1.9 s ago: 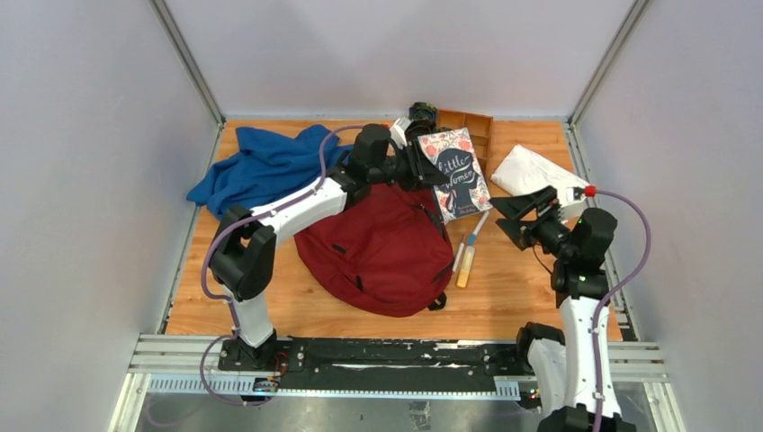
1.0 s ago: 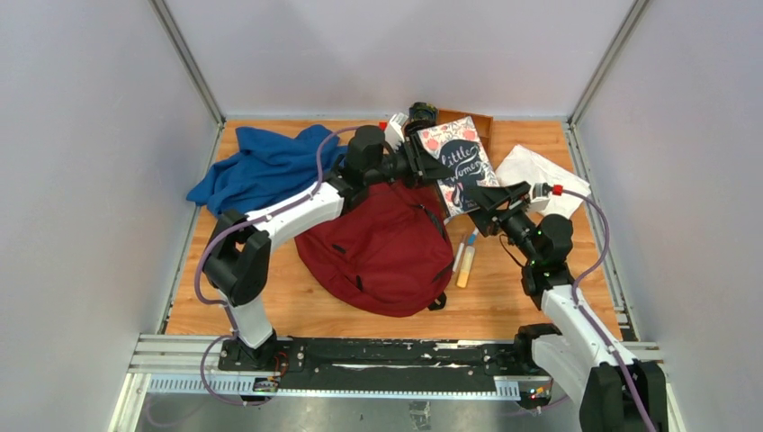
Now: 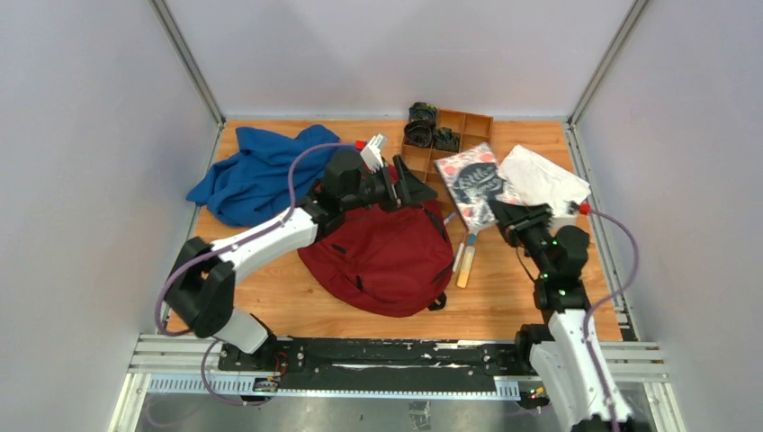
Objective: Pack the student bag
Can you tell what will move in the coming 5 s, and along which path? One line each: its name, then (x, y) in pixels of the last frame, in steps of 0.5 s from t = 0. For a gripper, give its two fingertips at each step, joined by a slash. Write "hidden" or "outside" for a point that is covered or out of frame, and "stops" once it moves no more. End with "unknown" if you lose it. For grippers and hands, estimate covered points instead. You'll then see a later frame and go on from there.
floral Little Women book: (478, 187) (517, 210) (515, 215) (512, 216) (509, 216) (492, 217) (463, 223) (420, 243) (387, 237) (374, 233) (373, 232)
robot's left gripper: (421, 202)/(438, 194) (418, 251)/(444, 270) (430, 267)/(448, 281) (439, 262)/(455, 273) (436, 252)/(436, 252) (388, 168)/(388, 168) (396, 165)/(396, 165) (403, 168)/(403, 168) (407, 175)/(407, 175) (403, 176)/(403, 176) (410, 198)/(411, 198)
robot's right gripper: (491, 200)/(491, 205) (527, 219)/(529, 225) (525, 223)/(527, 229) (521, 224)/(523, 230) (521, 223)/(523, 228) (514, 221)/(516, 226) (481, 233)/(484, 235) (433, 252)/(437, 254) (392, 231)/(396, 234) (381, 233)/(402, 247) (442, 240)/(464, 250)

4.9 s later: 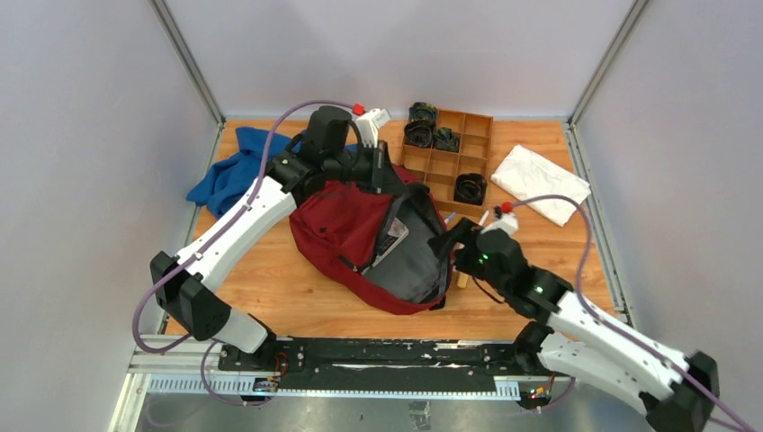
robot's left gripper: (408, 191)/(408, 191) (362, 209)/(384, 215) (325, 274)/(341, 272) (340, 274)/(348, 272) (348, 271)/(348, 271) (365, 276)/(365, 276) (368, 281)/(368, 281) (363, 287)/(363, 287) (362, 287)/(362, 287) (361, 286)/(361, 286) (359, 278)/(359, 278)
robot's right gripper: (430, 239)/(453, 250) (448, 236)/(476, 241) (379, 260)/(404, 250) (405, 250)/(431, 245) (402, 252)/(427, 248) (376, 279)/(390, 279) (369, 285)/(381, 290) (363, 284)/(373, 294) (356, 281)/(364, 292) (353, 280)/(360, 291) (370, 279)/(379, 288)

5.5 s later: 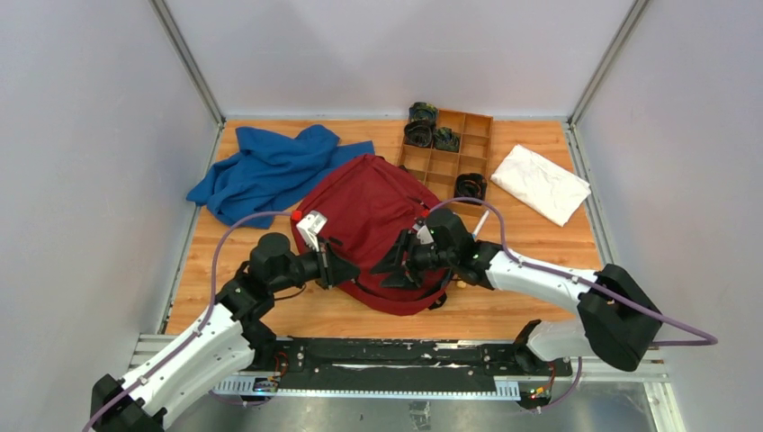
robot's left gripper: (361, 270)/(361, 270) (359, 267)/(359, 267) (361, 267)/(361, 267) (361, 266)/(361, 266) (362, 268)/(362, 268) (364, 270)/(364, 270) (363, 271)/(363, 271) (358, 263)/(366, 270) (325, 258)/(352, 256) (328, 283)/(352, 271) (339, 281)/(358, 270)
robot's right gripper: (370, 273)/(379, 284) (361, 269)/(367, 281) (355, 270)/(360, 283) (357, 265)/(361, 278) (361, 258)/(366, 272) (357, 261)/(363, 274) (353, 268)/(357, 277) (355, 278)/(355, 278) (358, 284)/(358, 284) (361, 286)/(361, 286) (363, 288)/(363, 288)

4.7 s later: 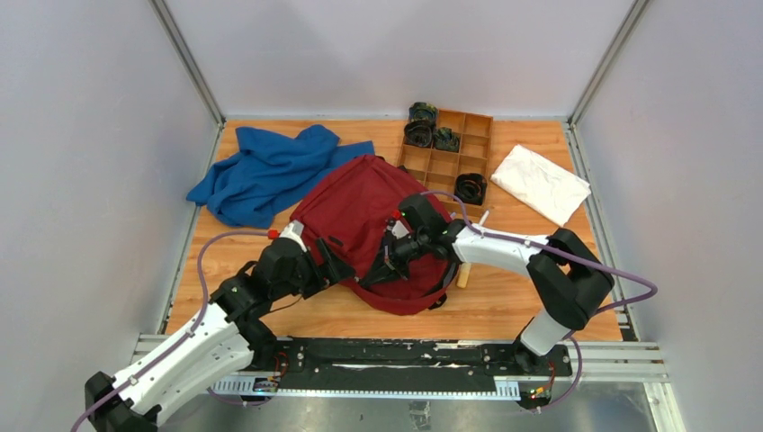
robot's left gripper: (332, 283)/(355, 270) (342, 280)/(355, 271) (344, 274)/(344, 274) (332, 266)/(332, 266) (314, 255)/(334, 246) (372, 252)/(395, 268) (405, 254)/(423, 278) (412, 262)/(429, 284) (421, 276)/(421, 276) (405, 274)/(405, 274) (374, 285)/(376, 287)
robot's right gripper: (362, 285)/(362, 285) (364, 289)/(364, 289) (376, 292)/(376, 292) (433, 278)/(433, 278) (444, 255)/(444, 255) (437, 263)/(437, 263) (433, 263)/(433, 263) (439, 269)/(439, 269) (448, 267)/(448, 267) (460, 231)/(460, 231) (471, 195)/(471, 195)

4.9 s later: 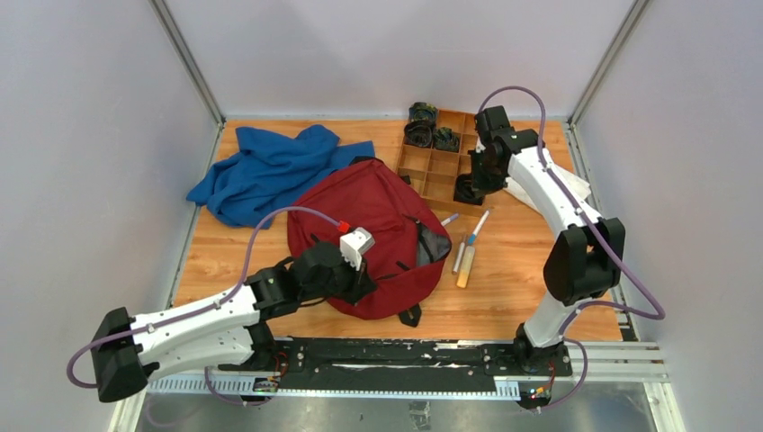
robot's left gripper: (377, 286)/(377, 286) (367, 278)/(386, 293) (371, 258)/(393, 272) (366, 272)/(388, 282) (365, 268)/(387, 279) (364, 267)/(386, 277) (376, 279)/(396, 295) (379, 278)/(398, 295) (377, 275)/(396, 290) (376, 266)/(395, 281) (375, 272)/(395, 289)
robot's right gripper: (478, 194)/(478, 194) (430, 245)/(440, 243) (416, 267)/(428, 266) (409, 267)/(425, 265) (414, 263)/(414, 263) (413, 252)/(413, 252) (409, 234)/(409, 234) (415, 240)/(435, 237) (403, 278)/(422, 267) (412, 276)/(423, 268) (422, 273)/(422, 273)

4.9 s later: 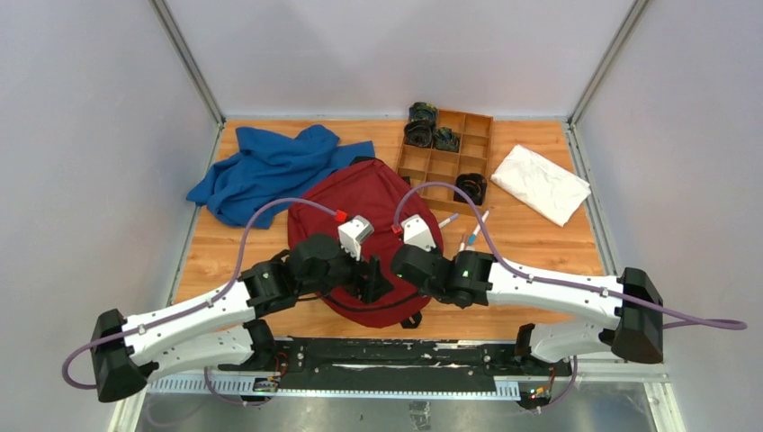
robot's left gripper: (375, 271)/(394, 287) (393, 285)/(410, 314) (400, 290)/(407, 300) (401, 296)/(401, 296) (399, 294)/(399, 294) (396, 292)/(396, 292) (402, 264)/(427, 290) (414, 242)/(447, 256) (426, 249)/(426, 249) (408, 256)/(408, 256) (402, 266)/(402, 266)
robot's right gripper: (422, 274)/(422, 274) (428, 270)/(428, 270) (429, 270)/(429, 270) (447, 254)/(447, 254) (437, 214)/(437, 214) (429, 210)/(429, 210) (424, 194)/(424, 194) (426, 199)/(426, 199) (429, 201)/(429, 201) (418, 197)/(418, 197) (411, 195)/(411, 195)

